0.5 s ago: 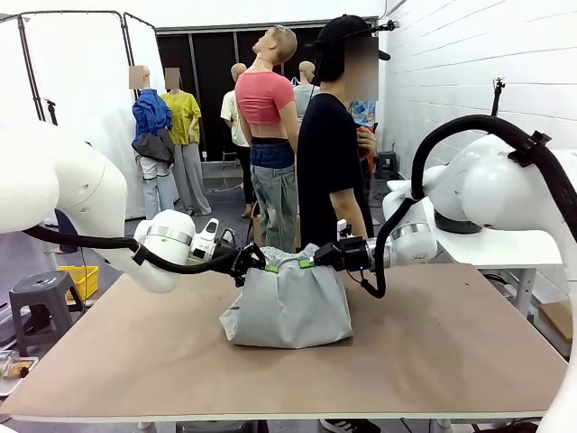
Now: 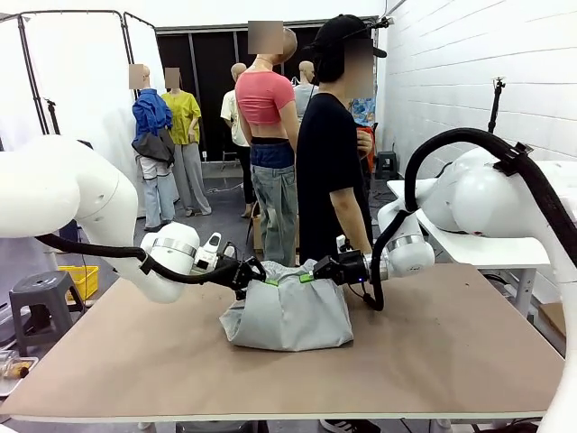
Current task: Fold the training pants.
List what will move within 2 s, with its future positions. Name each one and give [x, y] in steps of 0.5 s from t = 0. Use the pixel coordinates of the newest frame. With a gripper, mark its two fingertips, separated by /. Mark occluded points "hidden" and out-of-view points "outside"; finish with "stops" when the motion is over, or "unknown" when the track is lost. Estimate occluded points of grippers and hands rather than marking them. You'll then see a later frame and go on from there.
robot's left gripper: [278, 286]/[277, 288] [277, 288]/[275, 291] [269, 283]/[262, 297] [252, 265]/[239, 290] [243, 254]/[229, 280]
robot's right gripper: [300, 282]/[300, 280] [302, 286]/[301, 283] [319, 288]/[312, 272] [337, 282]/[325, 261] [348, 270]/[334, 250]

